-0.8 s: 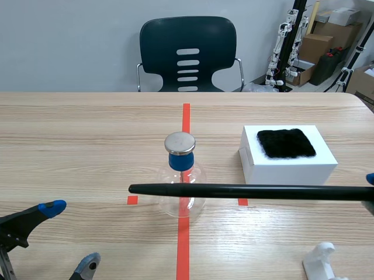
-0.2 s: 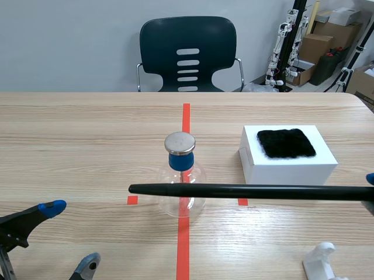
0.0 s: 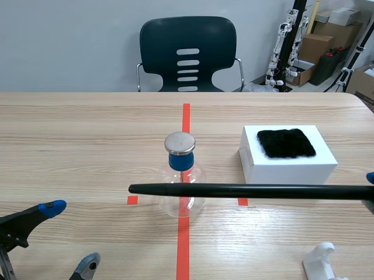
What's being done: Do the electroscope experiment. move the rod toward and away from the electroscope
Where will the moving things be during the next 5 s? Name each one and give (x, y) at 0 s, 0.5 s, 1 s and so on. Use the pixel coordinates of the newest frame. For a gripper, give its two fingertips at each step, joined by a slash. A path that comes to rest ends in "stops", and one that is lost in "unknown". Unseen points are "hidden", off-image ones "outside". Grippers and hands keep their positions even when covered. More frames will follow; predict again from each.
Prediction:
black rod: (258, 191) (288, 132) (268, 64) (264, 99) (264, 100) (301, 54) (325, 44) (331, 51) (330, 61) (328, 67) (328, 66)
right gripper: (368, 177)/(363, 199) outside (349, 36)/(343, 56) (322, 70)/(324, 87) (322, 72)/(323, 89) outside outside outside outside outside outside

